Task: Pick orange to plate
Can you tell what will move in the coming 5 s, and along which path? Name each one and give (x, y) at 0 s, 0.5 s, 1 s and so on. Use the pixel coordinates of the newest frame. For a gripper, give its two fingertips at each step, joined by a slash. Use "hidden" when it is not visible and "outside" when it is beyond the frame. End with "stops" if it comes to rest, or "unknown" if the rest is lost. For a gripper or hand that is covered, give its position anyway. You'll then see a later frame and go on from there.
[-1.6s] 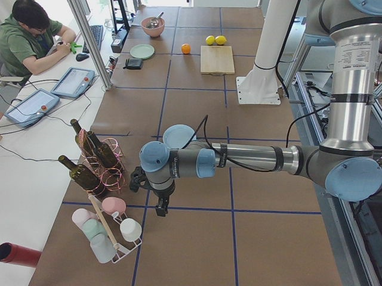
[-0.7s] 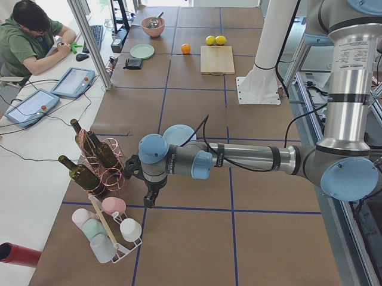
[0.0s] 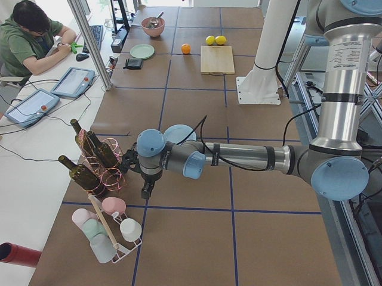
light blue plate: (180, 138) (180, 138) (180, 138) (180, 138) (180, 138) (180, 138) (180, 138) (180, 137) (178, 131) (175, 120) (169, 98)
robot's left gripper: (148, 194)/(156, 175) (162, 181)/(167, 163) (176, 167)/(177, 150) (180, 164)/(180, 148) (179, 160)/(179, 146) (179, 159)/(179, 147) (180, 157)/(180, 148) (179, 152)/(179, 151) (181, 147)/(181, 147) (171, 132)/(171, 131) (167, 106)/(167, 105)

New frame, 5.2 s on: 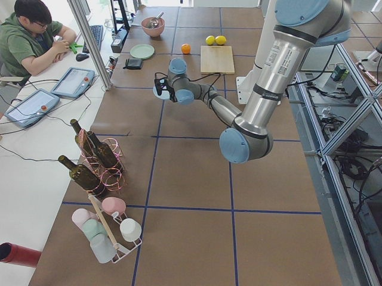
light blue plate: (167, 89) (176, 89) (180, 89) (180, 89) (180, 89) (180, 89) (180, 89) (180, 89) (180, 89) (180, 89) hidden
robot's left gripper: (172, 99)/(172, 99) (181, 95)/(181, 95) (184, 96)/(183, 93) (180, 97)/(178, 86) (171, 98)/(172, 87) (169, 97)/(170, 86) (167, 98)/(168, 86) (167, 99)/(168, 87) (167, 100)/(168, 89) (168, 102)/(169, 90) (165, 108)/(167, 97)
robot's right gripper: (181, 5)/(182, 1) (180, 9)/(181, 5) (180, 13)/(181, 9) (180, 25)/(181, 20) (182, 38)/(182, 32) (184, 45)/(184, 39) (185, 49)/(184, 43) (185, 51)/(185, 45) (186, 52)/(186, 46) (185, 52)/(185, 47) (181, 52)/(180, 48)

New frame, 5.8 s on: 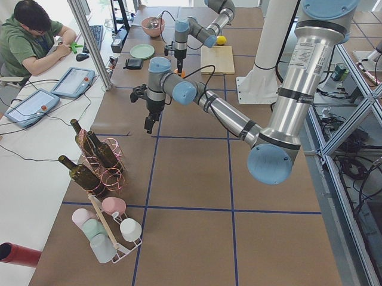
orange: (180, 74) (180, 79) (181, 84) stops
robot's left gripper: (150, 131)/(157, 120) (148, 139)/(156, 127) (148, 143)/(156, 130) (147, 154)/(156, 141) (152, 190)/(162, 172) (162, 206)/(170, 186) (163, 206)/(171, 186) (164, 207)/(171, 186) (164, 207)/(171, 187) (164, 208)/(171, 187) (171, 213)/(177, 192)
robot's right gripper: (179, 75)/(179, 70) (181, 88)/(180, 82) (180, 87)/(179, 80) (173, 66)/(173, 58) (170, 34)/(169, 28) (170, 16)/(168, 12) (178, 7)/(175, 3) (184, 6)/(183, 2) stops

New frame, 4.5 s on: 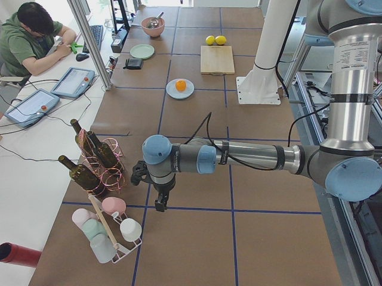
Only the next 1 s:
robot's left gripper: (164, 208)/(171, 187) (171, 213)/(177, 192) (173, 215)/(179, 194)

